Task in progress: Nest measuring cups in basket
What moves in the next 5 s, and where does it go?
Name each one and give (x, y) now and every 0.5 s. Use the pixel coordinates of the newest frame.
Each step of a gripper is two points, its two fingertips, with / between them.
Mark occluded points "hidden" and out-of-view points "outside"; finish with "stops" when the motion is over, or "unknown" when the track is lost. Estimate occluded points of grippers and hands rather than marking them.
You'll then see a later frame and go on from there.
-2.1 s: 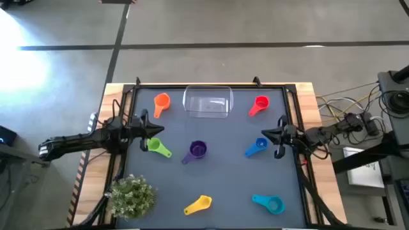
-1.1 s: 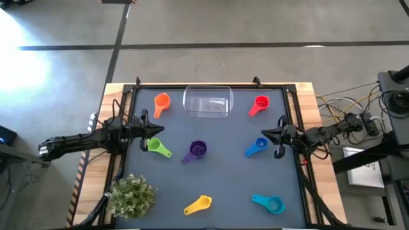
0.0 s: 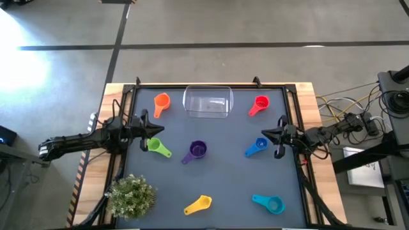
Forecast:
robot's left gripper: (165, 128)/(165, 128) (165, 128)/(165, 128) (165, 128)/(165, 128) (165, 128)/(165, 128) (164, 123)/(164, 123) (164, 121)/(164, 121) (159, 106)/(159, 106) (172, 105)/(172, 107) (165, 101)/(169, 106) (168, 101)/(173, 105) (164, 102)/(169, 105)

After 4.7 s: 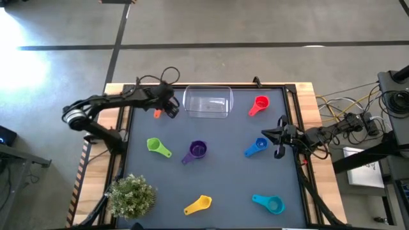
orange measuring cup: (162, 104) (161, 104) (161, 105) (161, 105) (178, 121) (188, 138) (192, 148) (194, 150) stops
robot's left gripper: (167, 102)/(172, 106) (164, 102)/(169, 106) (165, 105)/(166, 106) (166, 106)/(166, 106) (180, 124)/(180, 124) (193, 140)/(193, 140) (198, 151)/(198, 151) (199, 152)/(199, 153) (199, 152)/(199, 153) (199, 149)/(200, 156) (215, 138)/(216, 147)

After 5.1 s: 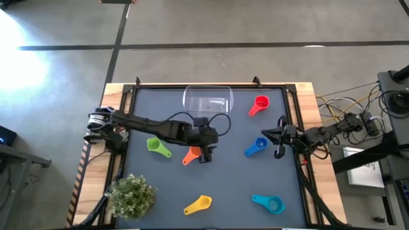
robot's left gripper: (215, 136)/(216, 145) (204, 132)/(205, 141) (191, 140)/(191, 148) (184, 136)/(185, 144) (177, 128)/(178, 136) (173, 120)/(175, 128) (173, 112)/(175, 119) (172, 115)/(173, 119) stops
robot's right gripper: (261, 133)/(261, 133) (261, 133)/(261, 133) (261, 133)/(261, 133) (265, 125)/(265, 125) (266, 119)/(266, 119) (266, 117)/(269, 114) (265, 109)/(272, 106) (258, 110)/(265, 107) (250, 108)/(257, 105) (253, 107)/(260, 102) (259, 108)/(265, 102)

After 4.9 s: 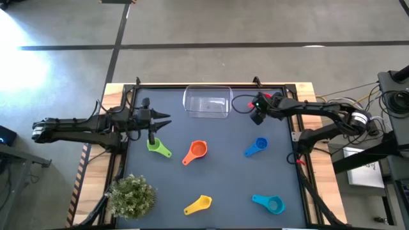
red measuring cup: (261, 102) (259, 102) (258, 102) (230, 117) (205, 138) (195, 148) (194, 151) stops
robot's right gripper: (259, 108)/(265, 102) (261, 109)/(264, 106) (255, 108)/(255, 108) (228, 128)/(228, 128) (204, 147)/(204, 147) (198, 153)/(198, 153) (199, 154)/(199, 151) (201, 154)/(200, 150) (202, 157)/(202, 154) (219, 154)/(218, 151) (221, 150)/(220, 148)

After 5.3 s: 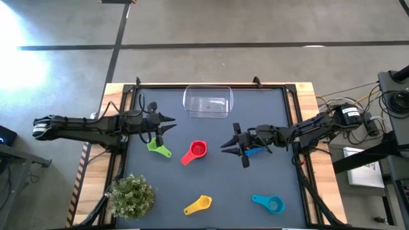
teal measuring cup: (270, 204) (270, 204) (270, 204) (270, 204) (270, 204) (270, 204) (270, 204) (270, 204) (270, 203) (266, 198) (237, 170)
robot's left gripper: (176, 120)/(177, 124) (176, 120)/(177, 124) (176, 120)/(177, 124) (176, 120)/(177, 124) (176, 127)/(176, 131) (177, 139)/(176, 143) (176, 144)/(176, 147) (176, 144)/(176, 148) (176, 145)/(176, 148) (178, 145)/(177, 149) (179, 147)/(179, 151)
robot's right gripper: (221, 150)/(220, 147) (221, 150)/(220, 147) (224, 150)/(224, 148) (239, 163)/(240, 161) (256, 197)/(256, 194) (272, 201)/(273, 196) (276, 201)/(279, 192) (279, 204)/(283, 195) (279, 203)/(282, 196) (279, 197)/(279, 197) (243, 162)/(243, 162)

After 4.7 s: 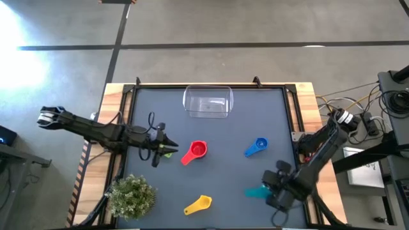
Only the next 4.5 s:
teal measuring cup: (263, 193) (220, 155) (208, 147) (204, 146) (199, 146) (196, 146) stops
robot's left gripper: (179, 147)/(178, 150) (178, 147)/(178, 150) (173, 144)/(172, 148) (163, 141)/(163, 144) (161, 136)/(160, 140) (162, 135)/(162, 138) (160, 133)/(161, 136) (161, 134)/(163, 138) (156, 140)/(159, 150) (159, 135)/(164, 141)
robot's right gripper: (270, 186)/(270, 186) (225, 147)/(225, 147) (210, 138)/(210, 138) (197, 136)/(197, 136) (200, 139)/(199, 136) (203, 139)/(202, 134) (208, 145)/(206, 139) (217, 141)/(216, 136) stops

